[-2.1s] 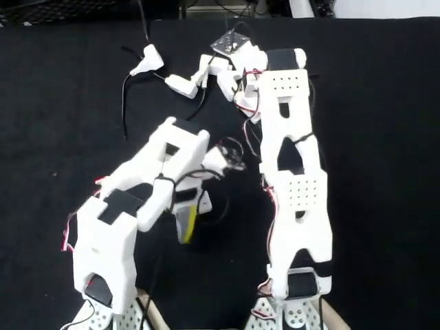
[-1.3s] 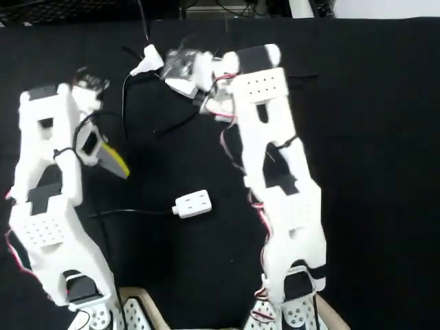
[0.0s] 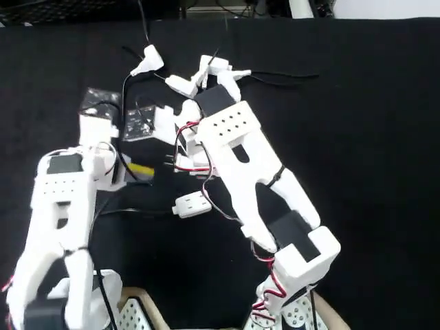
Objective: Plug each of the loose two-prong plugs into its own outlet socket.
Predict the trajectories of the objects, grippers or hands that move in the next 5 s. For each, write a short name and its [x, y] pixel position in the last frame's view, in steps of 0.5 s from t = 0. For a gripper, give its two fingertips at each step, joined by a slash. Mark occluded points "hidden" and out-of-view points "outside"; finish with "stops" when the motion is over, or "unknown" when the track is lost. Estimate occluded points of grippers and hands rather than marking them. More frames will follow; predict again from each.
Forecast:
white two-prong plug with black cord: [188, 164] [194, 164] [197, 156] [197, 150] [197, 155] [198, 160] [218, 156] [230, 176] [233, 176] [232, 171] [230, 167]
left gripper: [153, 173]/[105, 155] [176, 140]/[120, 136] [186, 164]/[129, 154] [181, 159]/[126, 155] [181, 150]/[127, 148] [196, 162]/[145, 152] [198, 160]/[146, 153] [189, 155]/[137, 152] stops
right gripper: [192, 175]/[193, 157] [199, 175]/[200, 157] [200, 167]/[204, 150] [199, 161]/[204, 144] [200, 166]/[204, 149] [203, 170]/[206, 153] [220, 164]/[224, 148] [232, 183]/[234, 167] [235, 183]/[237, 168] [232, 178]/[234, 163] [230, 175]/[234, 159]

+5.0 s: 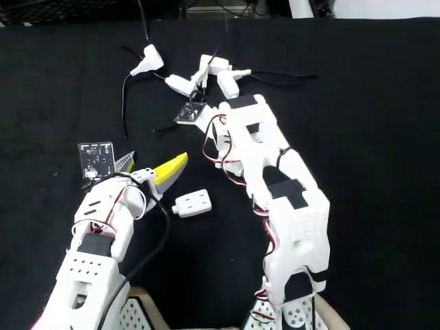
white two-prong plug with black cord: [230, 167] [228, 151] [202, 165] [206, 174] [209, 184] [202, 176] [192, 173] [189, 173] [191, 164] [196, 153] [194, 162]
left gripper: [187, 154]/[134, 152] [187, 154]/[134, 152] [186, 154]/[133, 152] [186, 154]/[133, 152] [186, 155]/[133, 152] [185, 154]/[133, 151] [181, 152]/[132, 145] [180, 149]/[132, 141] [184, 151]/[135, 143] [191, 156]/[139, 150] [161, 141]/[108, 148]
right gripper: [230, 175]/[234, 159] [226, 158]/[230, 143] [202, 173]/[204, 157] [205, 181]/[208, 167] [208, 190]/[211, 176] [202, 183]/[205, 168] [192, 182]/[195, 166] [189, 182]/[193, 165] [190, 172]/[196, 157] [193, 161]/[201, 146] [190, 168]/[203, 157]

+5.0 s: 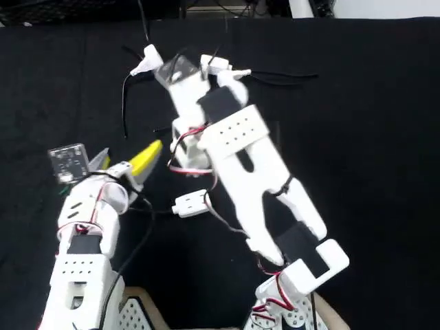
white two-prong plug with black cord: [194, 162] [198, 198] [206, 192] [208, 194] [208, 195] [200, 189] [201, 189] [204, 193] [205, 196] stops
left gripper: [161, 141]/[108, 148] [126, 143]/[77, 162] [126, 143]/[77, 162] [128, 143]/[78, 162] [128, 143]/[78, 162] [128, 143]/[79, 162] [132, 144]/[82, 161] stops
right gripper: [190, 168]/[203, 157] [192, 198]/[206, 191] [199, 190]/[214, 184] [201, 192]/[216, 186] [201, 192]/[215, 186] [193, 186]/[208, 181] [194, 187]/[209, 181] [196, 190]/[212, 184] [197, 193]/[213, 187] [198, 196]/[213, 190] [193, 195]/[207, 184]

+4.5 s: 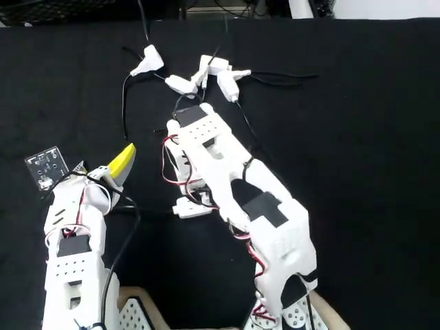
white outlet socket with black cord: [193, 206] [193, 205] [193, 205] [190, 203] [186, 202] [184, 200] [182, 189] [179, 177] [176, 120] [199, 96] [200, 101]
white two-prong plug with black cord: [206, 199] [206, 198] [206, 198] hidden [203, 197] [203, 197] [200, 189] [197, 181] hidden hidden [216, 109]
left gripper: [133, 144]/[83, 161] [133, 144]/[83, 161] [133, 144]/[83, 161] [122, 145]/[73, 165] [84, 151]/[41, 181] [48, 166]/[13, 205] [31, 186]/[6, 228] [14, 206]/[0, 252] [14, 206]/[0, 252] [23, 208]/[0, 252] [26, 205]/[0, 247]
right gripper: [198, 196]/[213, 190] [193, 195]/[207, 184] [188, 194]/[201, 178] [180, 204]/[188, 185] [180, 213]/[185, 193] [180, 210]/[184, 191] [177, 199]/[183, 180] [174, 187]/[181, 168] [172, 130]/[181, 112] [196, 105]/[208, 90] [203, 110]/[212, 91]

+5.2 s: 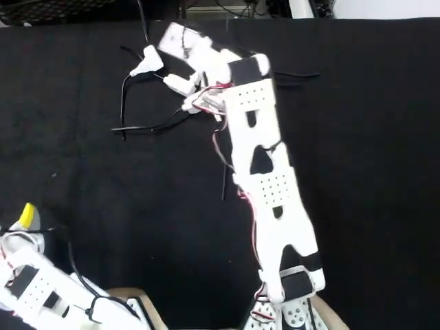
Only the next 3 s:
left gripper: [29, 203]/[0, 243] [102, 169]/[54, 180] [114, 169]/[65, 179] [127, 169]/[76, 177] [135, 171]/[83, 177] [137, 176]/[85, 180] [138, 179]/[87, 181]
right gripper: [205, 113]/[212, 91] [294, 93]/[307, 78] [293, 141]/[306, 129] [291, 190]/[305, 180] [291, 219]/[304, 212] stops

